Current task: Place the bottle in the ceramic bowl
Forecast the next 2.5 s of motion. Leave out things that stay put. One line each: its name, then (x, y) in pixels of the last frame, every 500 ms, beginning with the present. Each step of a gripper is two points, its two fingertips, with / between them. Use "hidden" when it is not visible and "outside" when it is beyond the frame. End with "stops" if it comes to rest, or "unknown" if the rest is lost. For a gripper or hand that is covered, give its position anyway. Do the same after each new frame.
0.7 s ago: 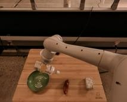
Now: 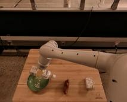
clear plastic bottle: (42, 73) (40, 74) (39, 75) (38, 76) (39, 76) (40, 75)
robot's right gripper: (38, 75)/(39, 72) (37, 76)/(37, 73) (35, 77)/(36, 74) (35, 79)/(36, 73) (35, 79)/(36, 73) (36, 81)/(38, 71)

